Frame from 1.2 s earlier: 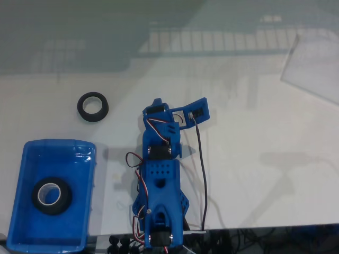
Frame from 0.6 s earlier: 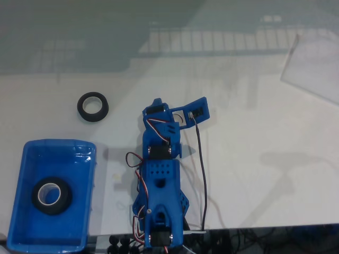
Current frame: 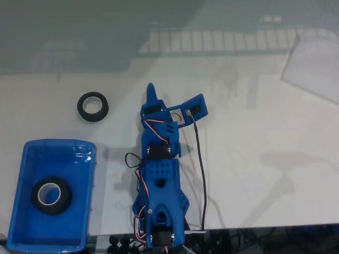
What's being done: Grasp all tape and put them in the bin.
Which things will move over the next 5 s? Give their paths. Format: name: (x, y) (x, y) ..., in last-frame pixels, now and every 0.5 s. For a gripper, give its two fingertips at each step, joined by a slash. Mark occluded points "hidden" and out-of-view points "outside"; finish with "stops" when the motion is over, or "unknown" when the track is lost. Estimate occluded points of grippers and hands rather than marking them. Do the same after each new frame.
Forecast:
black tape roll: (93, 107) (93, 107) (93, 107) (93, 107) (93, 107) (92, 104) (85, 94) (54, 121) (43, 167) (46, 181) (50, 184)
gripper: (158, 104)/(155, 90) (136, 96)/(126, 79) (121, 113)/(107, 101) (113, 117)/(98, 107) (110, 120)/(97, 111) (108, 116)/(105, 114) (97, 97)/(95, 95) (62, 120)/(59, 119) (59, 175)/(55, 175) (65, 180)/(47, 179) (68, 129)/(49, 121)

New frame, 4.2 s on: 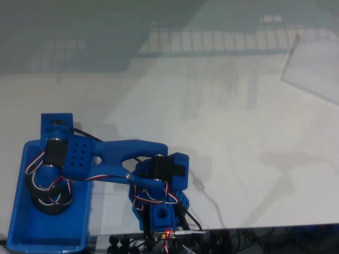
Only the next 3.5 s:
black tape roll: (44, 180) (48, 183) (51, 185) stops
gripper: (62, 179)/(58, 179) (63, 173)/(43, 171) (91, 90)/(78, 77) (146, 84)/(145, 84) (155, 99)/(155, 99) (158, 112)/(158, 112) stops

